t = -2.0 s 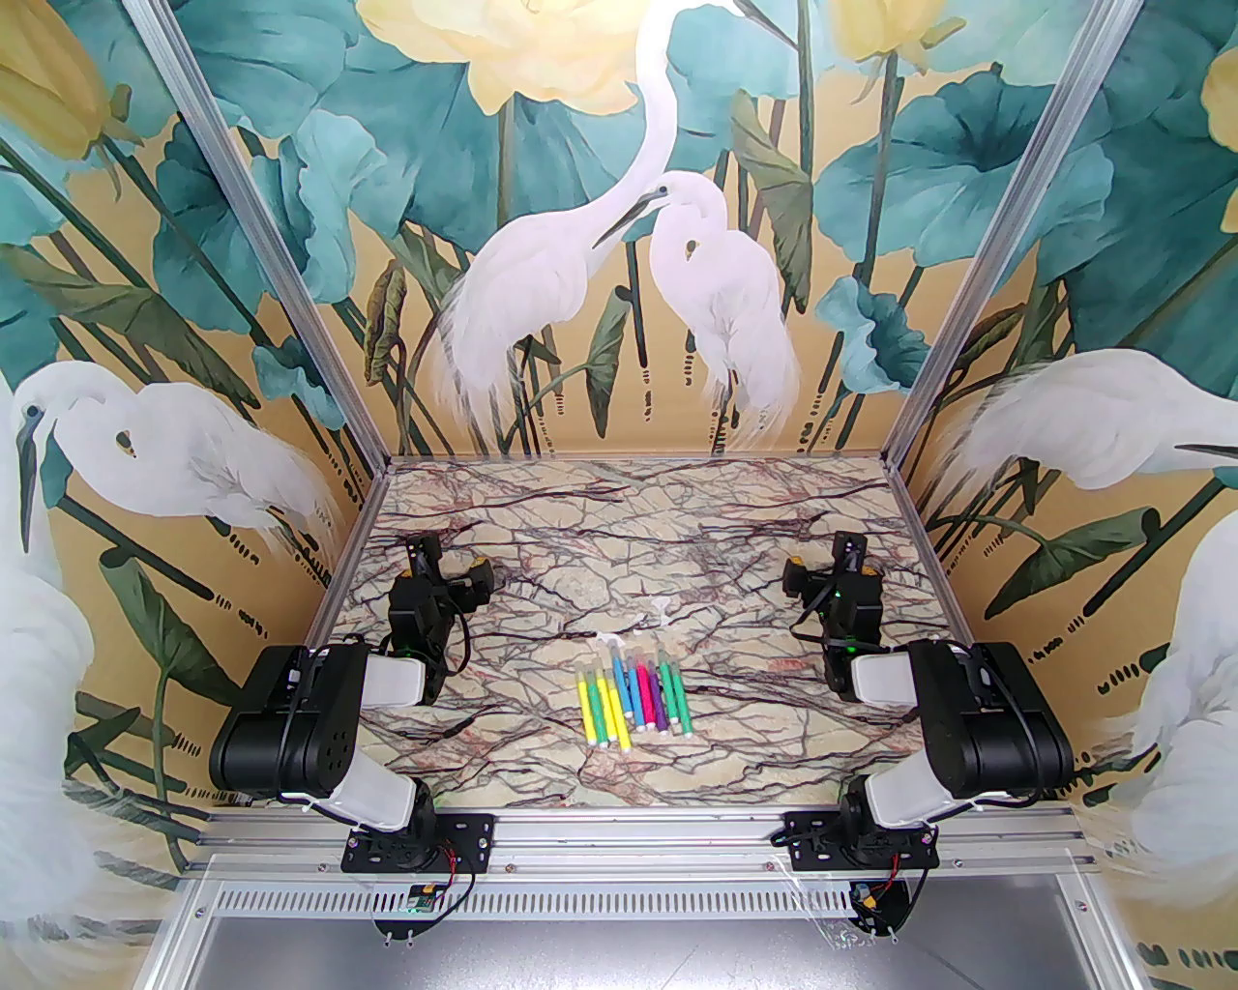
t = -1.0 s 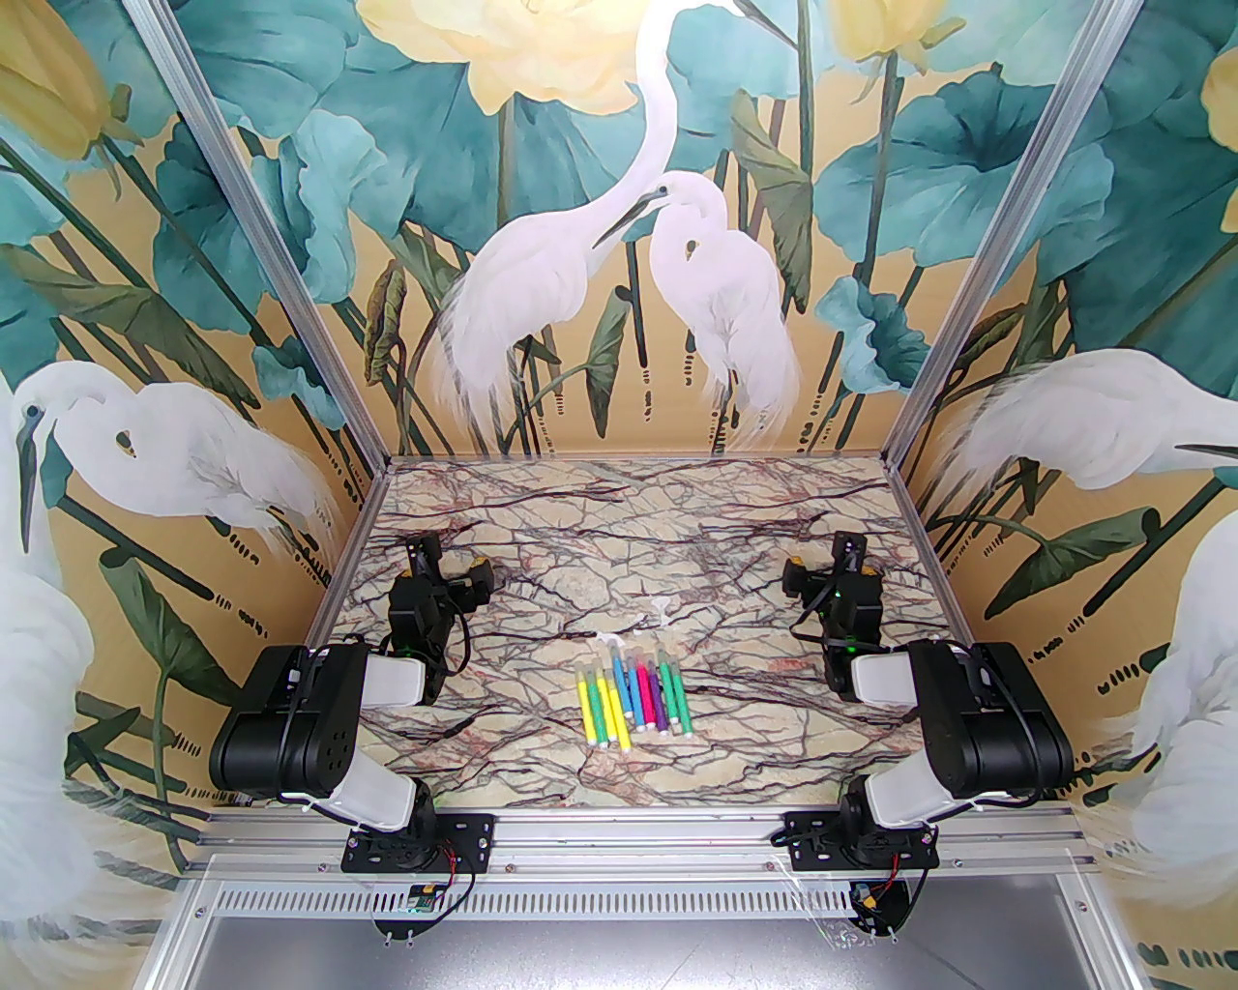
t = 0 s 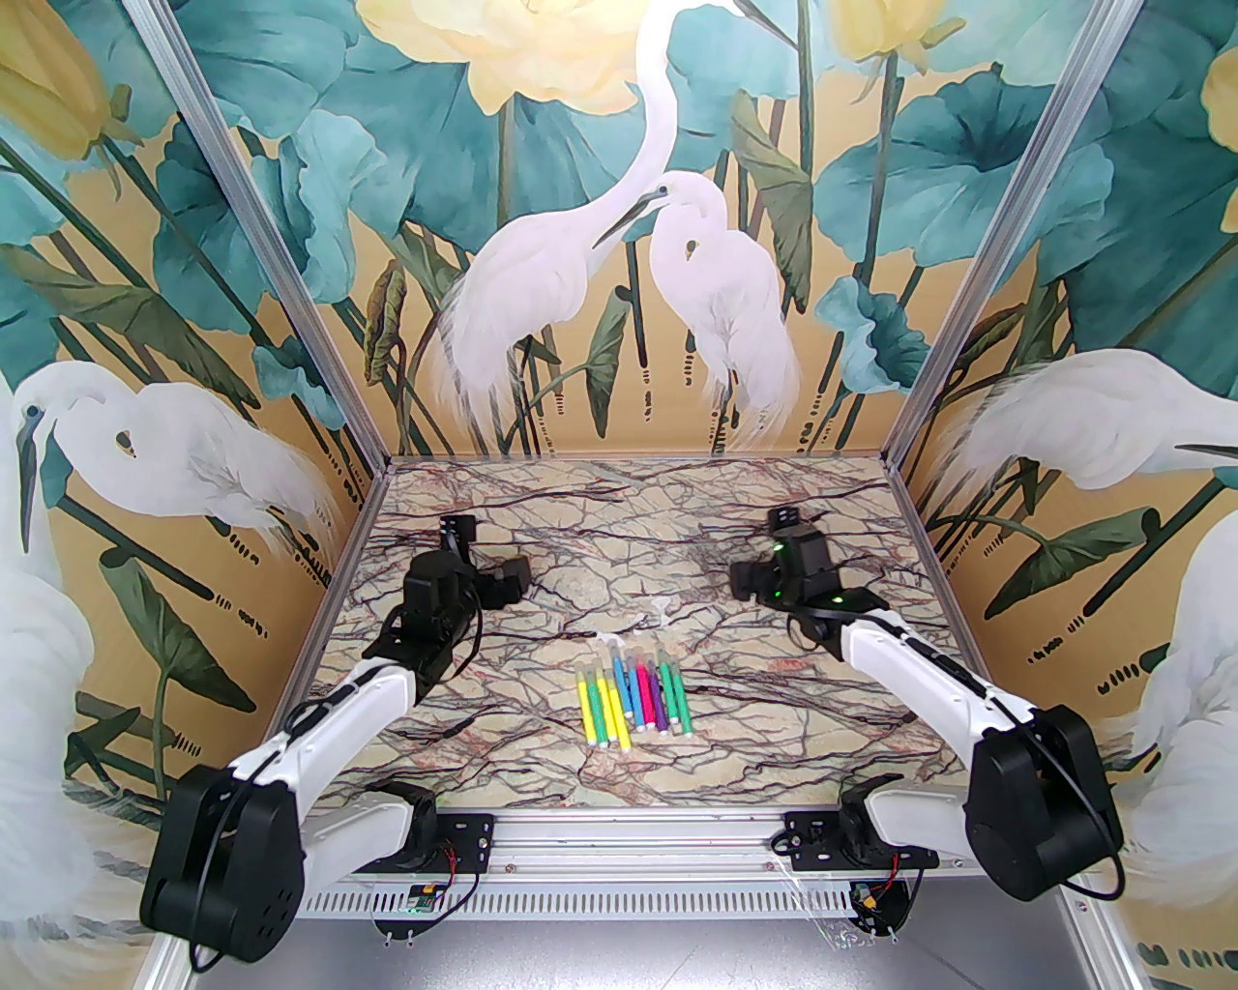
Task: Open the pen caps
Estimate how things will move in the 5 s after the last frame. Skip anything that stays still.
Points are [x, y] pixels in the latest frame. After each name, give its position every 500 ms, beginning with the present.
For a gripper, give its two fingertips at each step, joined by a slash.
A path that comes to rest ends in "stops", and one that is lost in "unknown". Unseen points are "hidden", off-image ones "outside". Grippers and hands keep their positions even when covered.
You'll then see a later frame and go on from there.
green highlighter pen: [681, 698] [681, 698] [681, 698] [681, 698] [689, 698] [693, 698] [691, 698] [685, 681] [663, 654] [646, 652] [635, 650]
clear pen cap: [673, 657] [673, 657] [673, 657] [673, 657] hidden hidden hidden hidden [650, 613] [629, 611] [618, 610]
left gripper: [524, 563]/[526, 568] [530, 574]/[533, 581] [536, 585]/[539, 594] [542, 596]/[545, 607] [542, 596]/[545, 607] [540, 596]/[544, 609] [538, 597]/[542, 611] [547, 599]/[551, 613] [575, 597]/[580, 609] [596, 607]/[606, 617] [604, 599]/[615, 614]
right gripper: [733, 574]/[739, 567] [712, 616]/[721, 610] [691, 658]/[703, 653] [669, 700]/[685, 696] [677, 704]/[694, 700] [683, 706]/[700, 702] [687, 706]/[696, 704] [681, 690]/[691, 686] [662, 667]/[671, 663] [644, 663]/[654, 659] [633, 660]/[643, 657]

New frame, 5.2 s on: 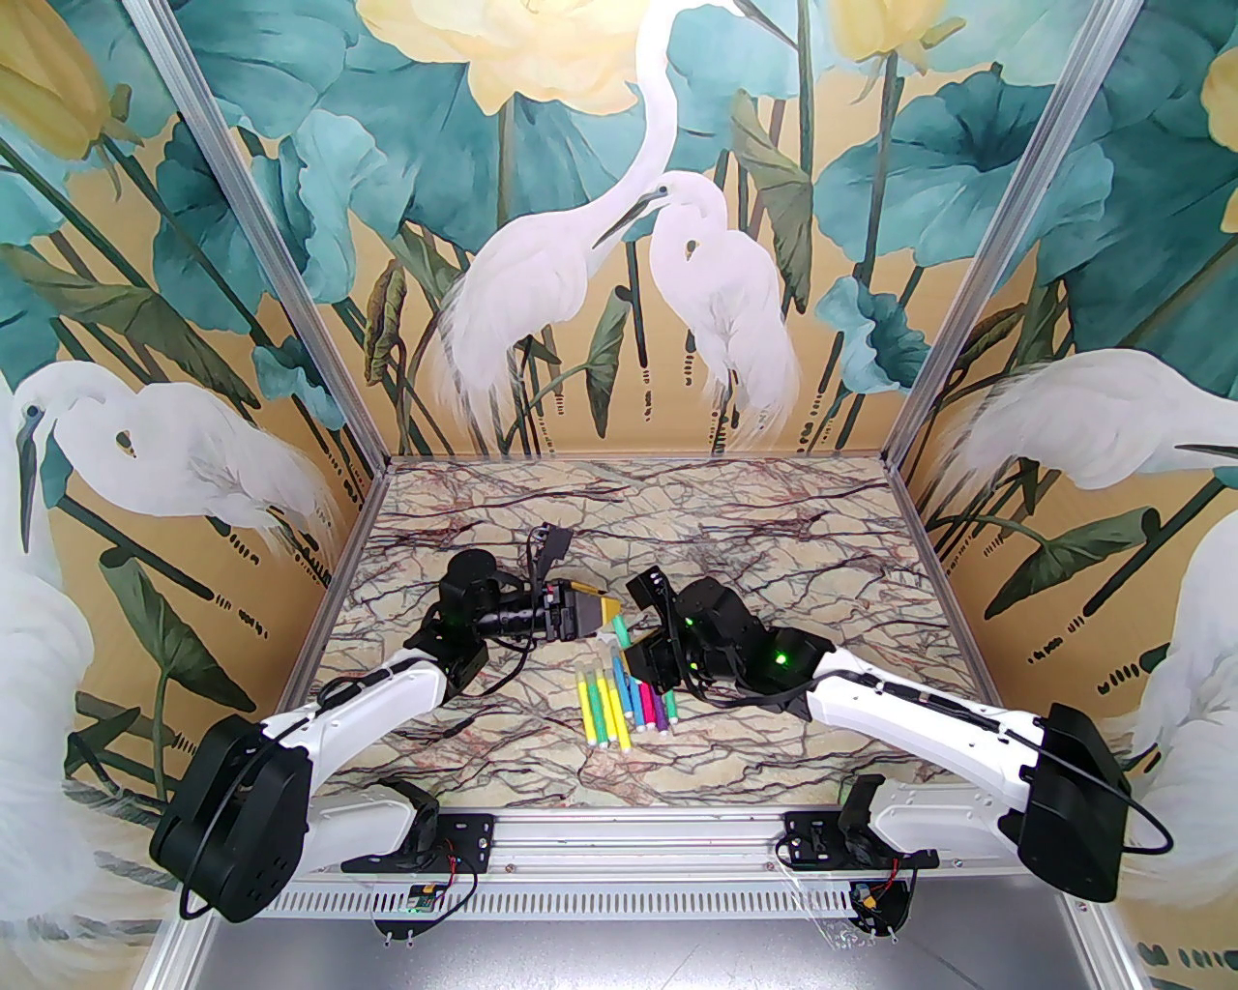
green highlighter pen: [631, 650] [625, 648] [623, 645] [623, 636] [623, 635] [624, 635] [627, 639] [632, 646] [645, 651] [696, 613] [739, 587]
clear pen cap: [613, 609] [609, 608] [606, 605] [609, 596] [609, 595] [610, 594] [604, 587] [584, 572] [567, 561] hidden hidden
left gripper: [607, 596]/[619, 613] [610, 595]/[621, 609] [612, 593]/[621, 602] [615, 590]/[622, 591] [615, 590]/[620, 590] [616, 590]/[620, 590] [608, 583]/[612, 584] [587, 568]/[589, 571] [569, 558]/[571, 563] [533, 577]/[535, 583] [510, 588]/[512, 593]
right gripper: [629, 659]/[638, 655] [624, 657]/[633, 654] [621, 656]/[631, 652] [619, 650]/[631, 646] [620, 650]/[631, 646] [621, 650]/[631, 646] [624, 653]/[635, 648] [631, 660]/[641, 654] [645, 664]/[655, 658] [693, 625]/[703, 620] [734, 599]/[743, 598]

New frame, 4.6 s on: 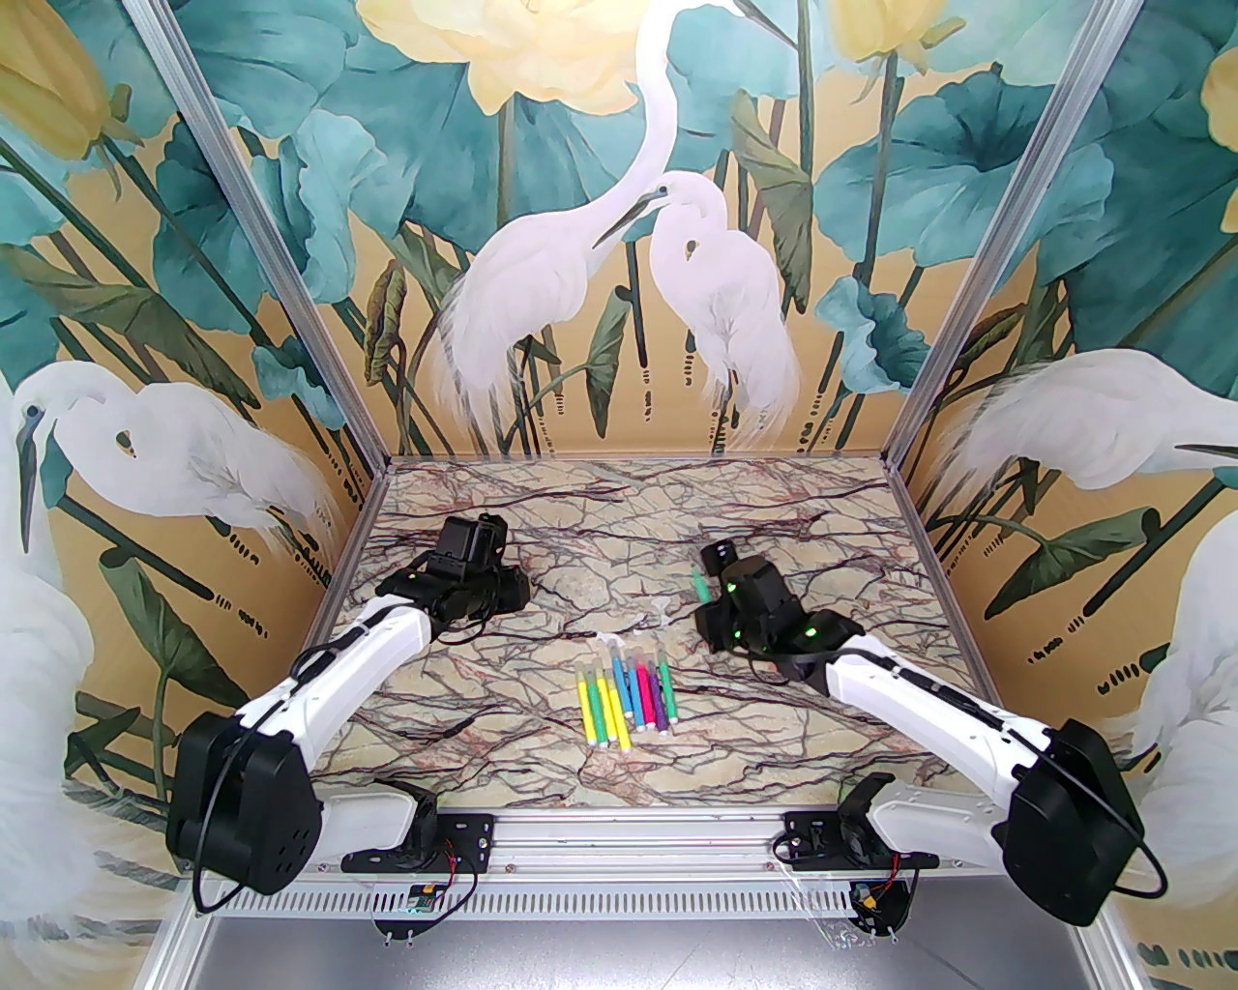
green highlighter pen: [708, 603] [747, 582] [758, 586] stops
left gripper: [524, 582]/[526, 588] [506, 590]/[508, 594] [501, 597]/[503, 601] [495, 596]/[499, 599] [495, 596]/[499, 599] [489, 594]/[501, 598] [498, 586]/[509, 592] [511, 576]/[520, 585] [524, 567]/[530, 578] [545, 582]/[549, 595] [554, 591]/[557, 605]
right gripper: [704, 615]/[714, 611] [741, 596]/[751, 595] [752, 594]/[762, 594] [752, 599]/[762, 599] [752, 601]/[764, 601] [749, 601]/[766, 601] [730, 605]/[747, 603] [708, 609]/[724, 605] [685, 613]/[700, 607] [667, 646]/[683, 640] [661, 672]/[677, 667]

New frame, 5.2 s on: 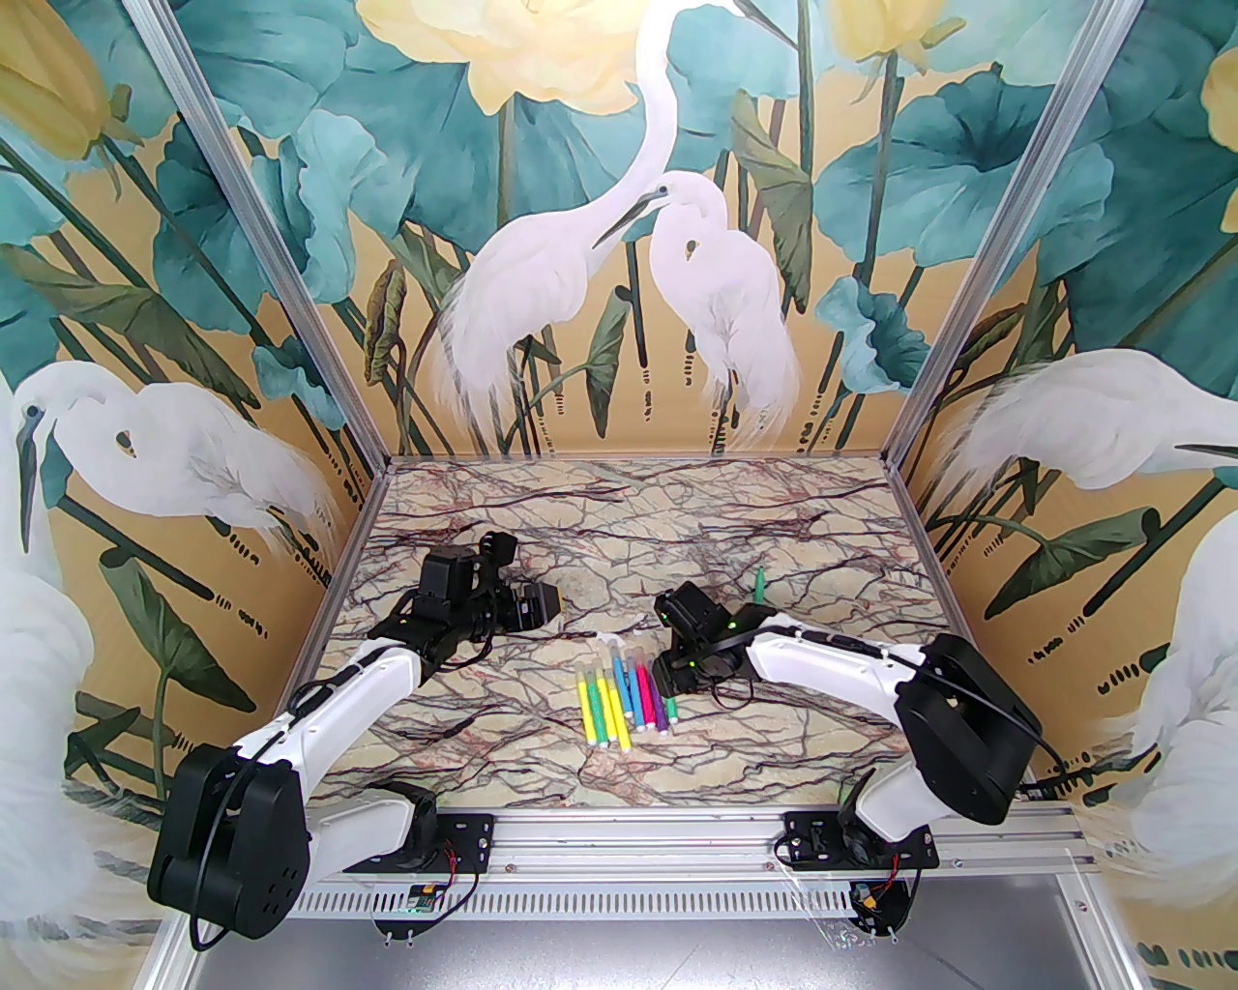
green highlighter pen: [667, 688] [667, 688] [670, 688] [675, 687] [677, 685] [673, 676] [653, 651] [633, 650] [625, 652] stops
clear pen cap: [662, 654] hidden hidden hidden hidden hidden [641, 616] [617, 612] [607, 614] stops
left gripper: [555, 594]/[559, 607] [555, 595]/[559, 608] [555, 596]/[559, 610] [555, 599]/[561, 612] [555, 599]/[561, 613] [558, 599]/[564, 612] [575, 596]/[583, 608] [595, 600]/[604, 612] [606, 604]/[615, 612] stops
right gripper: [660, 681]/[675, 677] [661, 687]/[677, 683] [664, 691]/[680, 687] [671, 692]/[682, 688] [673, 691]/[683, 687] [669, 682]/[679, 678] [650, 657]/[659, 653] [630, 656]/[640, 652] [621, 657]/[631, 654] stops

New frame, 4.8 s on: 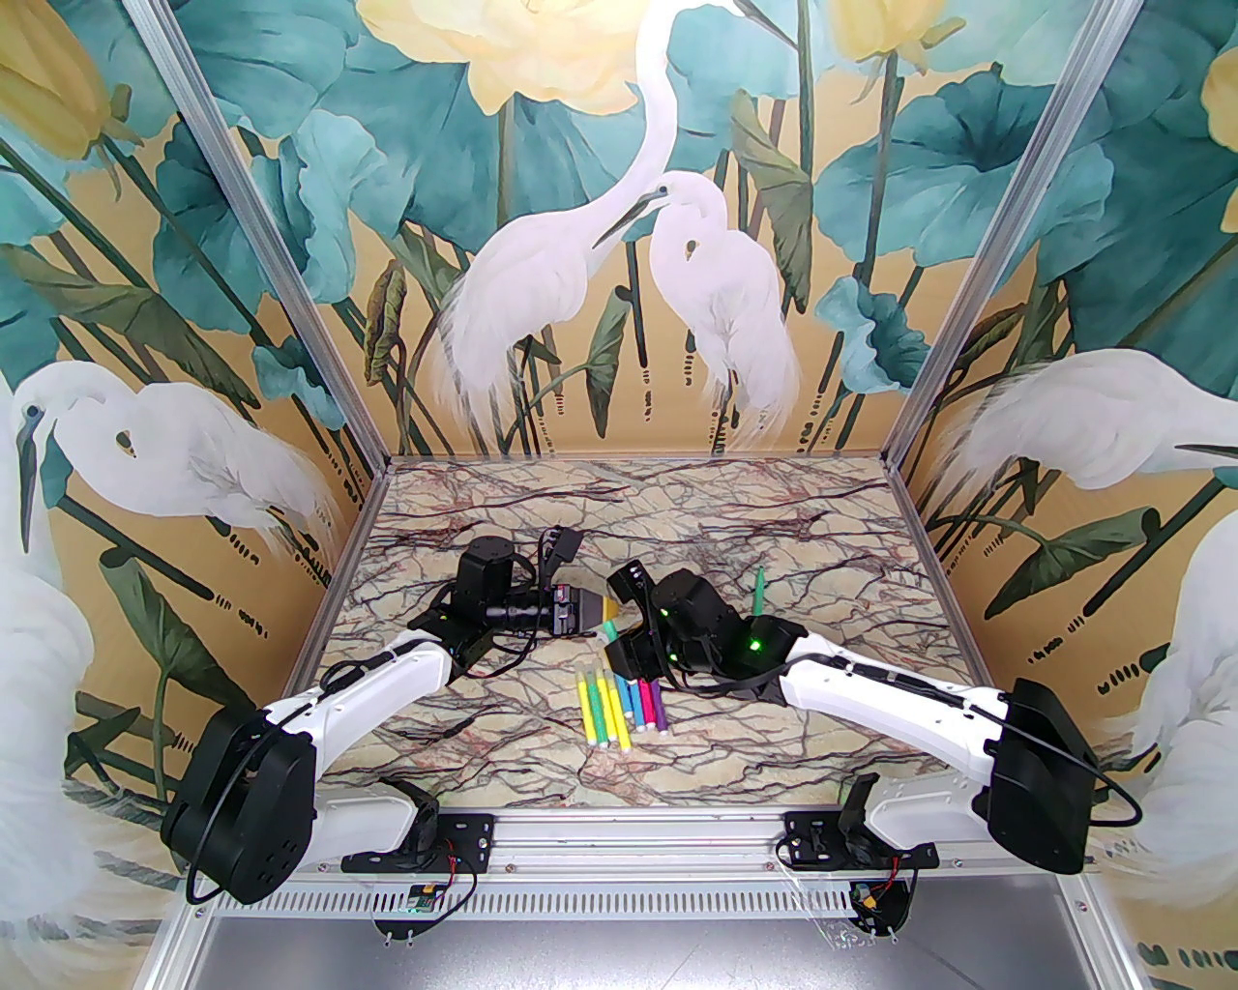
green highlighter pen: [621, 650] [621, 646] [622, 645] [630, 653] [646, 659] [660, 650] [747, 609] [799, 584] [792, 588] [786, 593] [783, 597]
clear pen cap: [604, 613] [604, 609] [604, 607] [595, 594] [574, 575] [559, 576] hidden hidden hidden hidden hidden
left gripper: [609, 607]/[615, 609] [609, 604]/[614, 605] [610, 601]/[614, 603] [600, 589]/[603, 592] [576, 571]/[578, 575] [559, 572]/[561, 578] [528, 592]/[530, 597] [520, 596]/[522, 599] stops
right gripper: [617, 655]/[627, 652] [616, 652]/[627, 648] [616, 650]/[627, 647] [625, 659]/[636, 655] [642, 668]/[652, 662] [656, 661]/[665, 655] [739, 615]/[749, 611] [791, 594]/[801, 594] [786, 595]/[796, 595] stops

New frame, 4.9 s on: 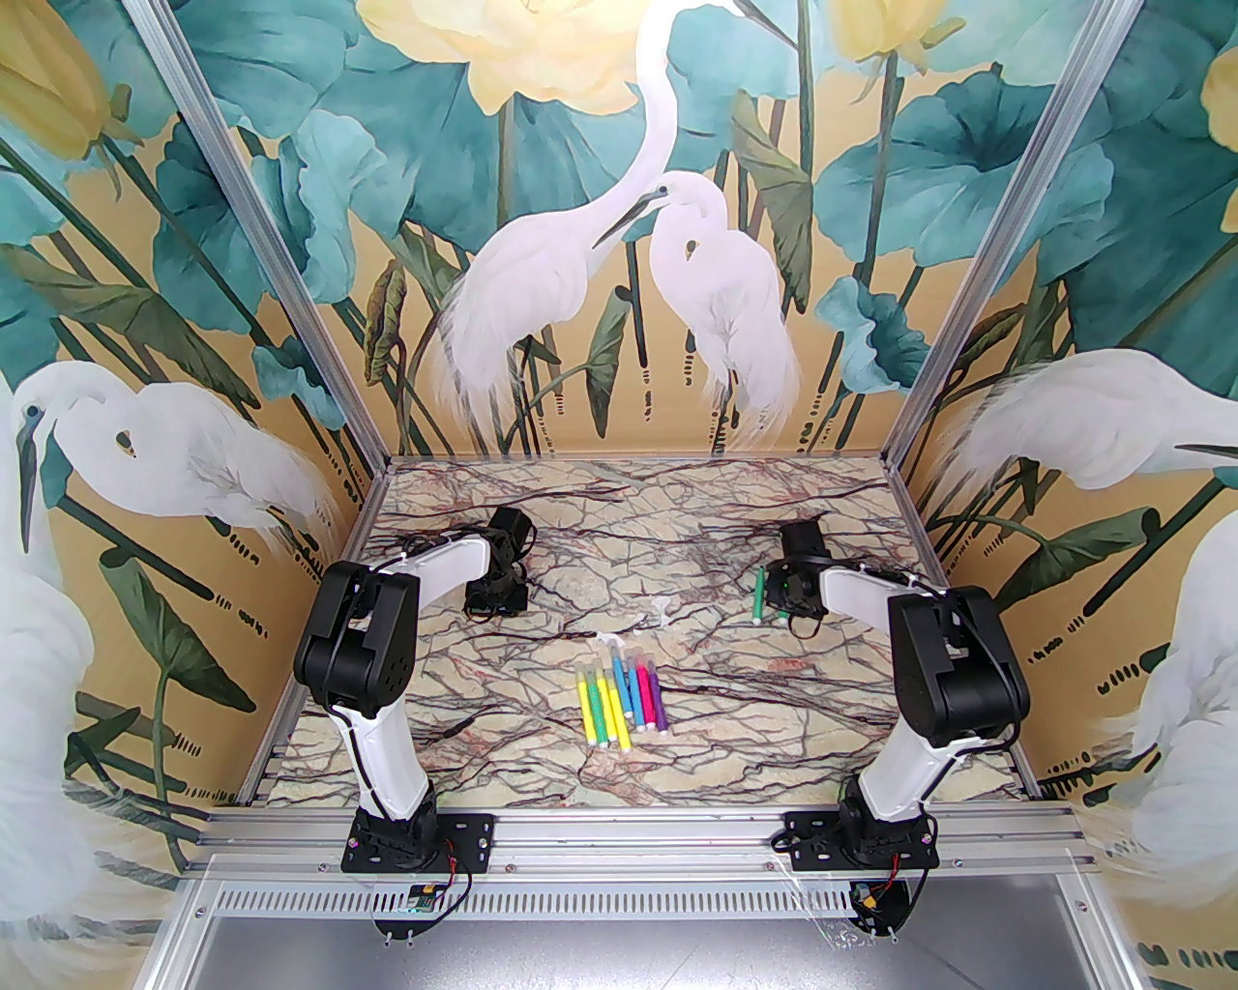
left gripper: [515, 601]/[518, 605] [516, 592]/[522, 597] [517, 583]/[526, 590] [518, 574]/[530, 582] [529, 580]/[538, 590] [539, 585]/[547, 597] [547, 590]/[553, 603] [546, 590]/[552, 603] [545, 590]/[551, 603] [545, 590]/[551, 603] [555, 585]/[561, 599]
right gripper: [780, 597]/[789, 597] [772, 590]/[785, 590] [765, 583]/[780, 582] [758, 576]/[776, 574] [720, 618]/[738, 615] [682, 659]/[700, 656] [652, 693]/[669, 689] [654, 696]/[670, 693] [656, 700]/[671, 696] [662, 702]/[671, 698] [655, 682]/[665, 678]

